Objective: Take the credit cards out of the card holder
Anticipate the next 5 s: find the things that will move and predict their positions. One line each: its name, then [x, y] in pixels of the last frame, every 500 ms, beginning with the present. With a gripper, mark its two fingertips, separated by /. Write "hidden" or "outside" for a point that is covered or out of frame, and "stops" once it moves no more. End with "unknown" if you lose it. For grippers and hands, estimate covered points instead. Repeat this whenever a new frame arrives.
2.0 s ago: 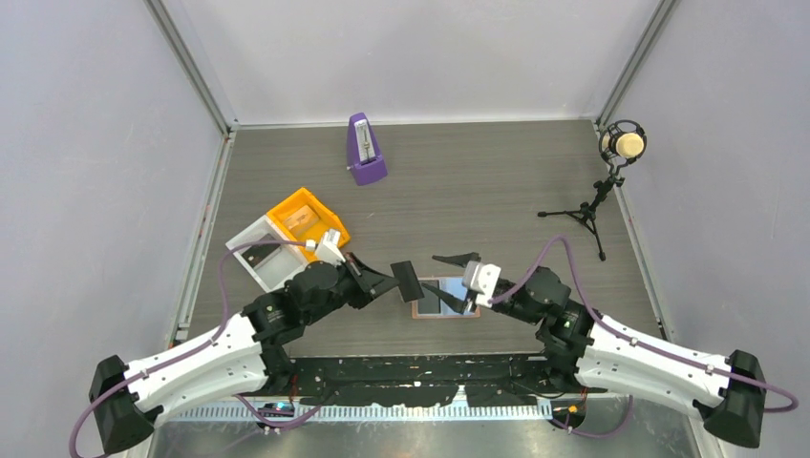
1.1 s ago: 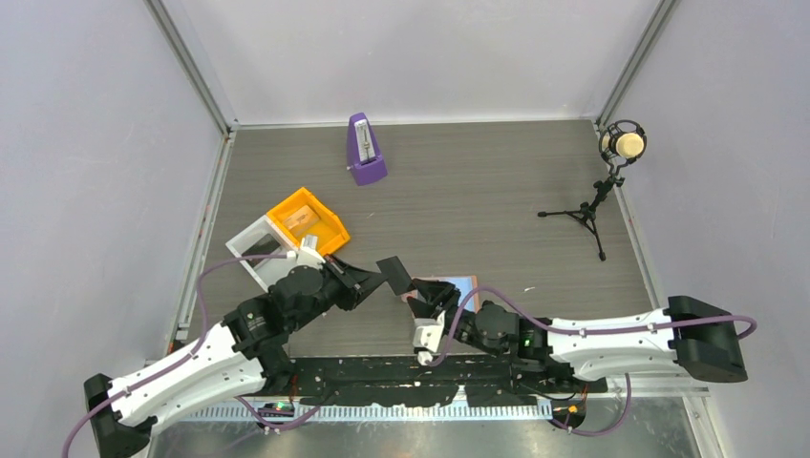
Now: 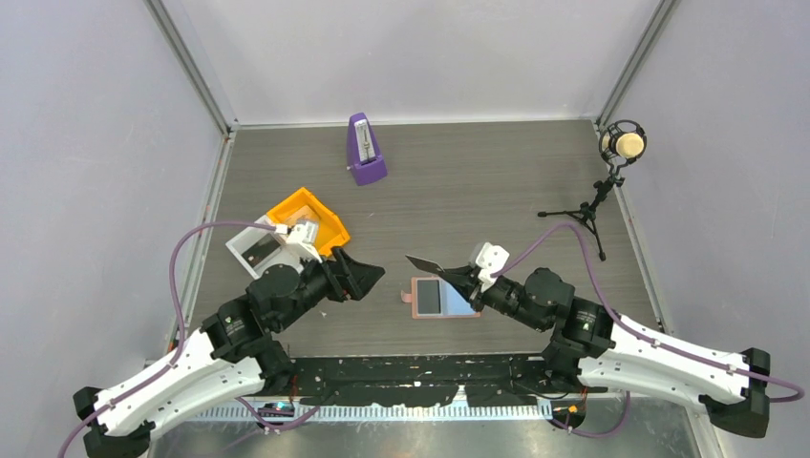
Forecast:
black credit card: [424, 264] [416, 293] [411, 313] [405, 315] [415, 287] [423, 269] [417, 296] [414, 315] [413, 317] [405, 299] [334, 249]
robot's left gripper: [361, 267]/[384, 268] [382, 263]/[403, 282] [408, 284]/[420, 305] [415, 294]/[415, 294] [413, 266]/[414, 267] [414, 252]/[415, 253] [380, 267]/[390, 276] [399, 289]/[406, 296] [408, 301]/[411, 304] [405, 291]/[405, 291] [325, 234]/[325, 234]
robot's right gripper: [440, 273]/[440, 271] [434, 296]/[434, 295] [425, 311]/[425, 310] [422, 313]/[428, 294] [427, 295]/[439, 269] [423, 285]/[423, 284] [423, 318]/[423, 317] [424, 330]/[424, 329] [423, 331]/[423, 330] [424, 333]/[422, 317] [430, 321]/[432, 288]

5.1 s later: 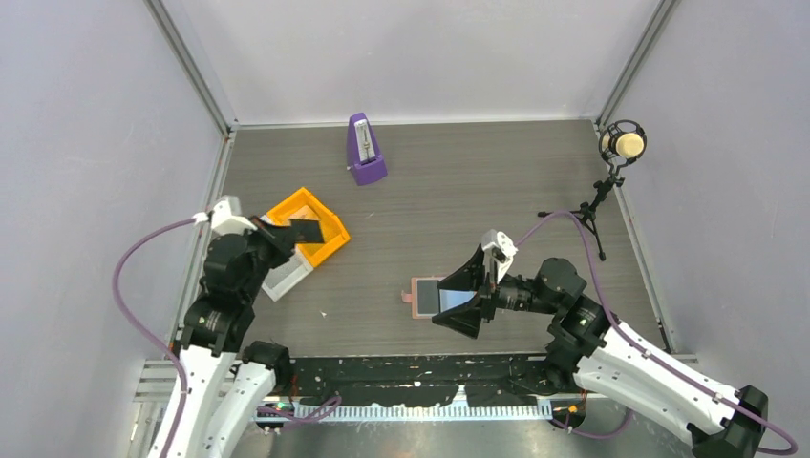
black credit card: [305, 232] [264, 245] [263, 245] [262, 245] [262, 245] [262, 247] [263, 249] [262, 251] hidden [262, 251] [262, 251]
robot's left gripper: [295, 227]/[296, 227] [242, 240]/[243, 240] [241, 244]/[241, 243] [242, 238]/[242, 238] [243, 238]/[244, 238] [244, 246]/[247, 242] [241, 248]/[248, 240] [236, 237]/[247, 223] [287, 242]/[300, 233] [346, 286]/[355, 283] [392, 299]/[399, 298]
robot's right gripper: [433, 317]/[437, 285] [443, 299]/[457, 270] [447, 297]/[465, 271] [452, 294]/[471, 267] [454, 290]/[475, 266] [455, 289]/[476, 264] [455, 288]/[477, 264] [456, 286]/[480, 264] [454, 282]/[480, 275] [446, 295]/[454, 294] [434, 293]/[441, 292]

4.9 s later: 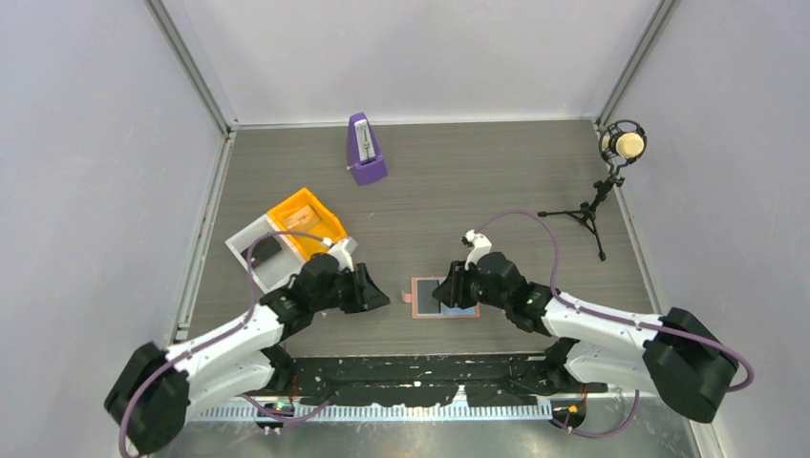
black credit card: [429, 296] [429, 296] [429, 296] [429, 296] [429, 296] [429, 296] [430, 296] [432, 296] [438, 296] [447, 290] [456, 288]
robot's left gripper: [380, 300]/[388, 299] [421, 290]/[426, 290] [424, 292]/[427, 292] [424, 293]/[428, 292] [416, 296]/[420, 296] [418, 297]/[418, 297] [418, 297]/[418, 297] [419, 297]/[420, 297] [421, 296]/[421, 296] [419, 298]/[421, 298] [421, 292]/[433, 294]
robot's right gripper: [434, 293]/[441, 291] [439, 293]/[446, 291] [437, 294]/[444, 293] [437, 293]/[443, 292] [436, 293]/[443, 293] [435, 294]/[441, 293] [437, 292]/[440, 293] [442, 291]/[443, 291] [447, 292]/[448, 292] [457, 286]/[458, 286] [465, 285]/[466, 285]

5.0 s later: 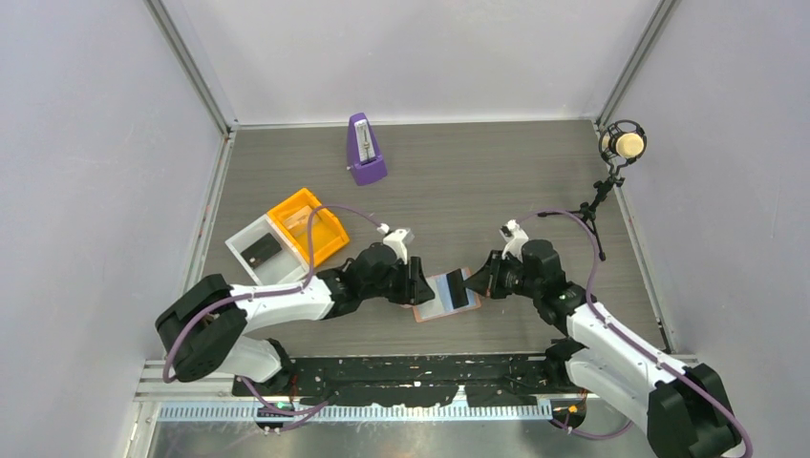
black credit card: [457, 288] [457, 260] [444, 268] [436, 284] [423, 288] [419, 291] [422, 292] [427, 292] [428, 287] [430, 304] [428, 319]
robot's left gripper: [421, 291]/[434, 293] [405, 264]/[424, 260] [401, 262]/[421, 252] [414, 274]/[432, 262] [420, 283]/[435, 272] [412, 289]/[429, 277] [424, 291]/[431, 284] [422, 286]/[423, 286] [420, 275]/[420, 276] [422, 294]/[422, 294] [422, 310]/[422, 310]
robot's right gripper: [465, 283]/[465, 283] [468, 257]/[468, 257] [452, 271]/[452, 270] [443, 288]/[443, 287] [437, 294]/[438, 293] [436, 294]/[437, 293] [433, 298]/[434, 297] [434, 303]/[442, 291] [452, 278]/[465, 268] [440, 296]/[450, 281] [430, 302]/[432, 297]

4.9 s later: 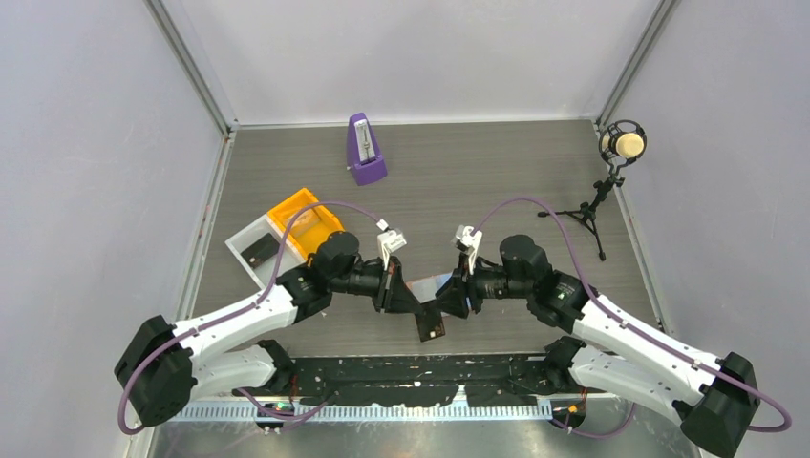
black credit card: [429, 320] [424, 318] [422, 320] [420, 322] [418, 294] [421, 264] [432, 256] [438, 251] [433, 247] [394, 235] [337, 230]
robot's left gripper: [422, 308]/[422, 308] [418, 305]/[418, 305] [414, 310]/[414, 310] [414, 310]/[414, 310] [400, 274]/[409, 282] [391, 263]/[400, 267] [412, 266]/[420, 268] [422, 260]/[425, 261] [421, 259]/[421, 259] [384, 244]/[384, 244] [314, 239]/[314, 239]
robot's right gripper: [431, 305]/[436, 294] [427, 304]/[428, 301] [426, 307]/[431, 290] [424, 308]/[424, 306] [421, 284]/[422, 284] [436, 255]/[437, 255] [453, 250]/[453, 250] [456, 249]/[456, 249] [456, 251]/[456, 252] [460, 256]/[463, 257] [457, 263]/[465, 263]

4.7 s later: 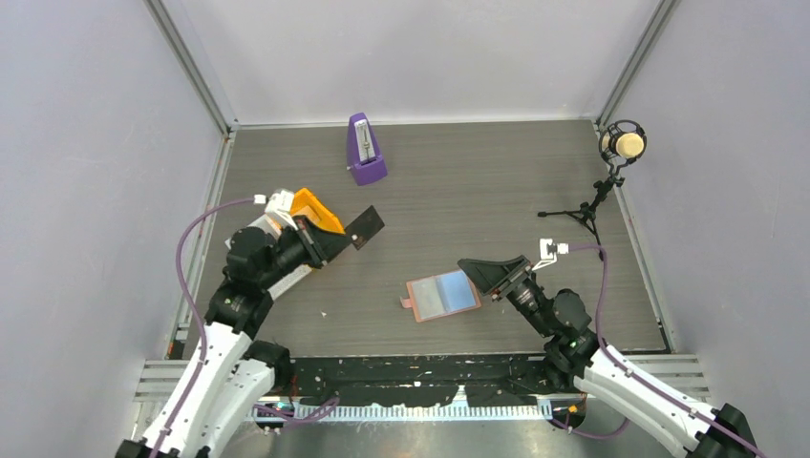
black credit card: [363, 226] [313, 232] [272, 245] [266, 248] stops
robot's left gripper: [350, 236]/[351, 236] [299, 242]/[300, 242] [267, 249]/[267, 249] [256, 250]/[256, 250] [254, 250]/[254, 250] [247, 244]/[247, 244] [247, 246]/[247, 246] [245, 247]/[246, 244] [246, 243]/[249, 240] [289, 219]/[293, 216] [348, 269]/[355, 268]
robot's right gripper: [459, 260]/[465, 260] [453, 268]/[463, 267] [446, 280]/[458, 274] [444, 281]/[457, 271] [443, 283]/[458, 272] [442, 283]/[458, 272] [442, 280]/[458, 269] [440, 279]/[457, 269] [442, 276]/[460, 267] [445, 271]/[471, 267] [453, 290]/[475, 285]

